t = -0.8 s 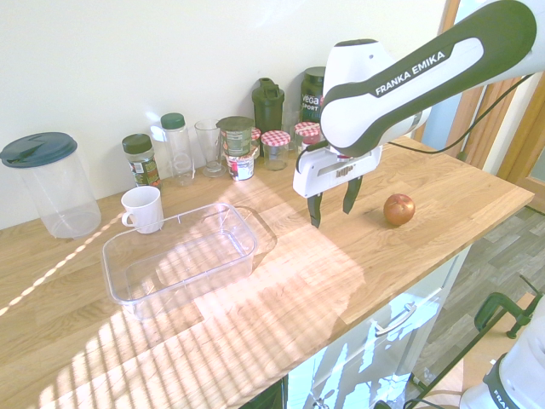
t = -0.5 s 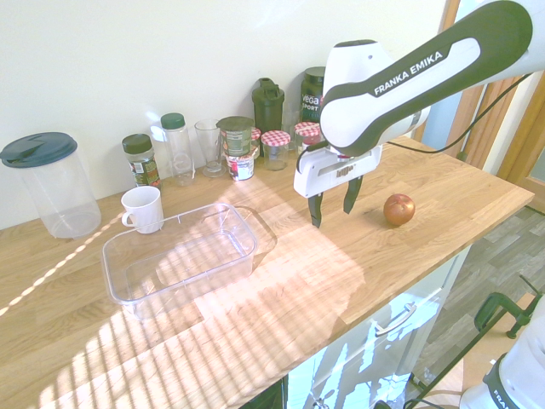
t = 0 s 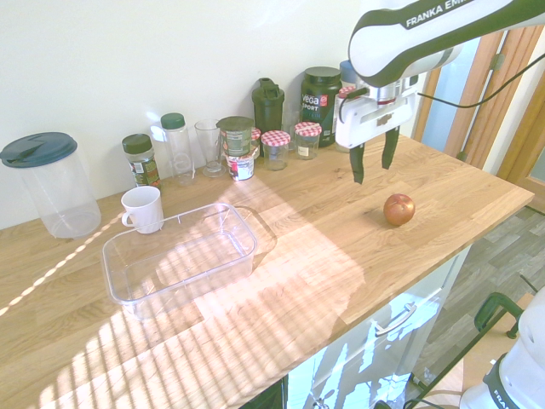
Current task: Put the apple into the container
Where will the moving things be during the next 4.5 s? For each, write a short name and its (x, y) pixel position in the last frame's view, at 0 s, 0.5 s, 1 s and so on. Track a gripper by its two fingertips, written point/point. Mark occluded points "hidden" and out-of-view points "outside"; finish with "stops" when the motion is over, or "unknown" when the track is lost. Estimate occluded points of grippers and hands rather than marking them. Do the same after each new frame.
red apple: (399, 210) (399, 210) (399, 210) (398, 210) (397, 210) (385, 197) (359, 169) (262, 191) (215, 234) (209, 250)
robot gripper: (359, 182)/(385, 168) (374, 197)/(397, 181) (390, 212)/(410, 195) (394, 219)/(412, 202) (390, 221)/(407, 204) (375, 208)/(393, 192) (348, 179)/(367, 164) (250, 205)/(273, 182) (203, 251)/(228, 226) (196, 265)/(222, 240)

